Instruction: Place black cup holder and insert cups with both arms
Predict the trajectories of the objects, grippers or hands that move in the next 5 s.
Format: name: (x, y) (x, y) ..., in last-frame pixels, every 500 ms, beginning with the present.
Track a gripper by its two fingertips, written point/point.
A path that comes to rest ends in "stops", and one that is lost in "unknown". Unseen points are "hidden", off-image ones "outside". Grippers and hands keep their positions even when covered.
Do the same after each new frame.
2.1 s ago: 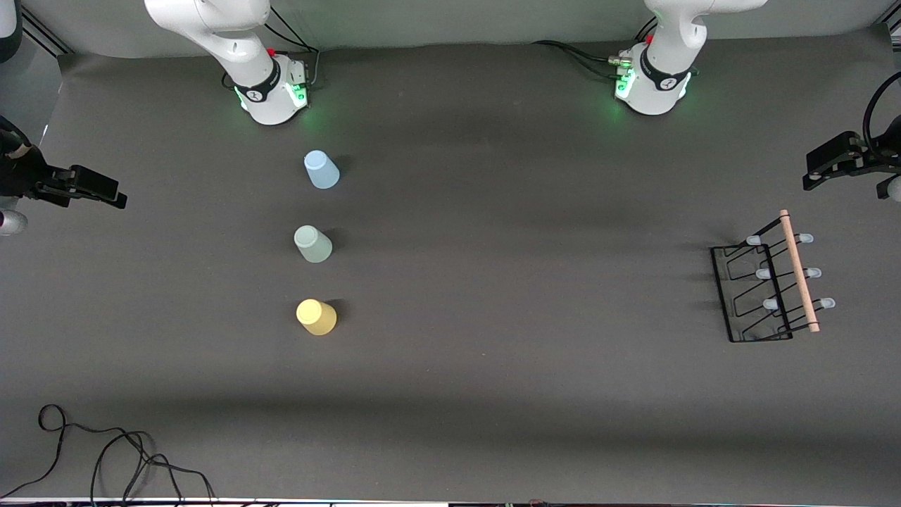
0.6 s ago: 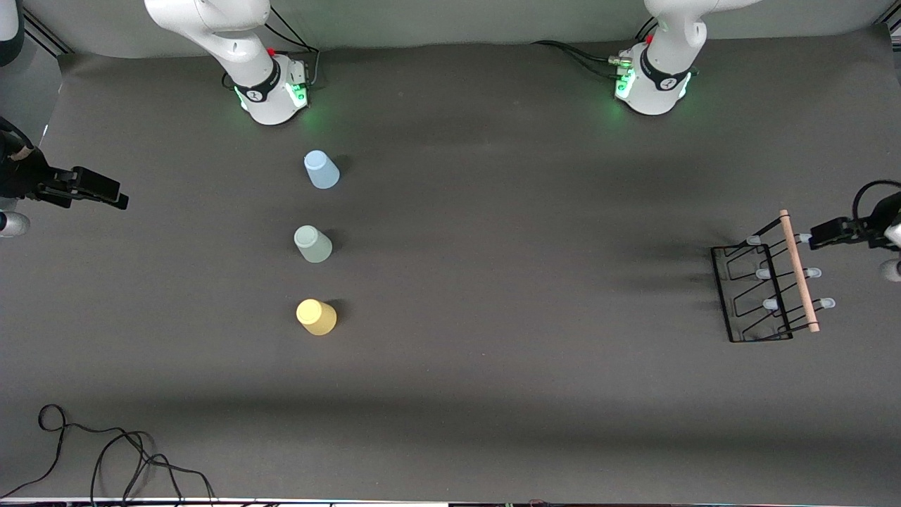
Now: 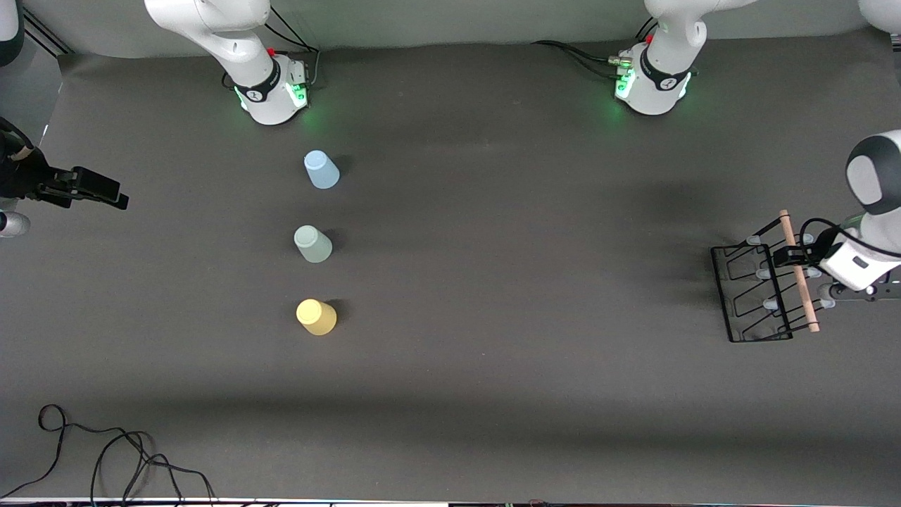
black wire cup holder with wooden handle: (769, 282) (764, 281) (762, 273) (651, 266) (553, 258) (474, 248) (459, 246) stops
robot's left gripper: (777, 262)/(810, 261) (780, 266)/(785, 266) (780, 258)/(784, 258) (671, 256)/(676, 256) (539, 231)/(543, 231) (463, 225)/(467, 225) (451, 225)/(460, 225) (437, 234)/(479, 233) (533, 233)/(584, 227) (695, 221)/(749, 218) (759, 209)/(816, 208)
robot's right gripper: (73, 202)/(125, 204) (73, 202)/(125, 204) (73, 202)/(125, 204) (73, 202)/(125, 204) (73, 202)/(125, 204) (73, 202)/(125, 204) (74, 202)/(126, 203) (123, 208)/(171, 207) (212, 223)/(253, 224) (276, 235)/(313, 237) (293, 241)/(327, 242)

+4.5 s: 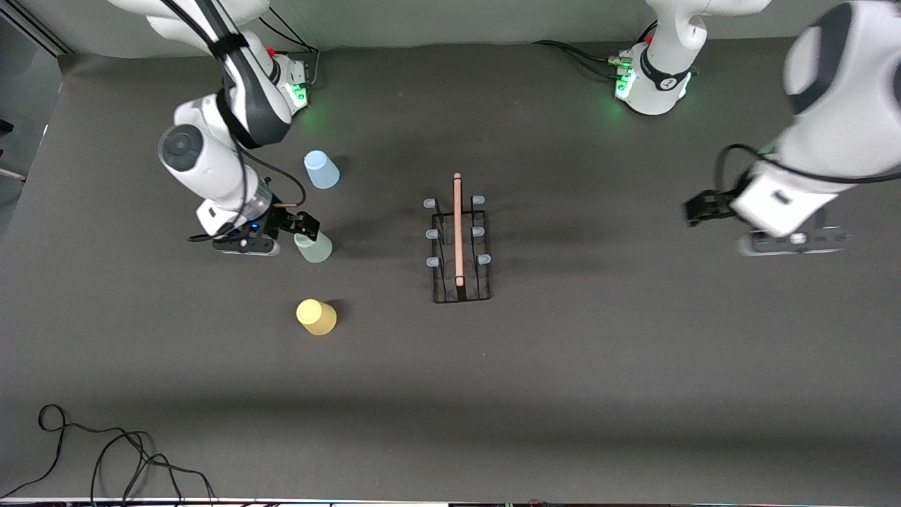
pale green cup: (313, 244) (313, 244) (313, 245) (316, 231) (358, 209) (402, 200) (422, 202) (429, 209) stops
robot's left gripper: (695, 221)/(749, 218) (759, 209)/(816, 208) (767, 206)/(827, 209) (765, 208)/(825, 211) stops
robot's right gripper: (276, 235)/(313, 237) (293, 241)/(327, 242) (300, 242)/(324, 244) (292, 228)/(317, 231) (350, 193)/(376, 201) (394, 189)/(419, 200) (409, 190)/(433, 201) (409, 190)/(443, 206) (372, 221)/(408, 235) (296, 265)/(335, 274) (269, 293)/(306, 300)

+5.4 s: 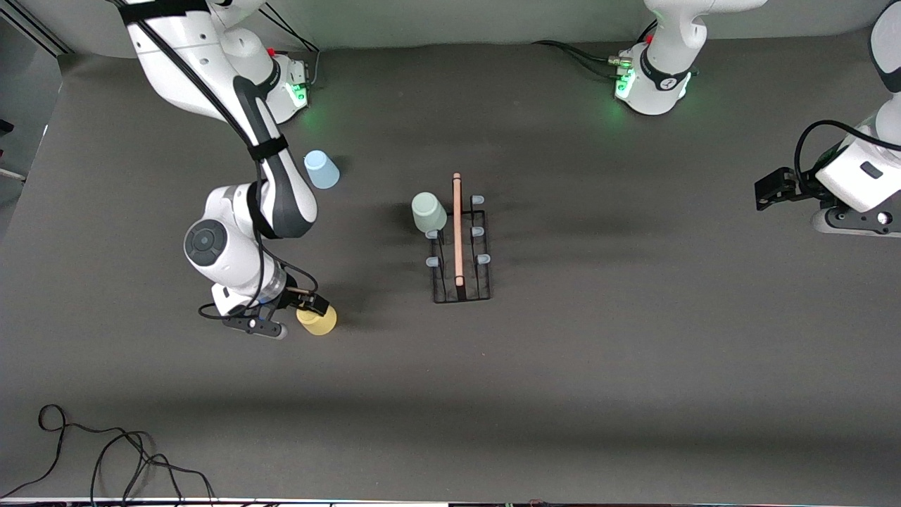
yellow cup: (317, 317) (317, 317) (318, 314) (360, 283) (408, 256) (429, 255) (432, 259) (439, 266) stops
robot's right gripper: (286, 305)/(321, 312) (293, 308)/(326, 316) (302, 308)/(327, 313) (346, 273)/(371, 283) (394, 244)/(418, 257) (415, 242)/(439, 255) (416, 248)/(441, 261) (410, 252)/(444, 271) (347, 254)/(386, 273) (219, 229)/(264, 243) (105, 206)/(158, 213)

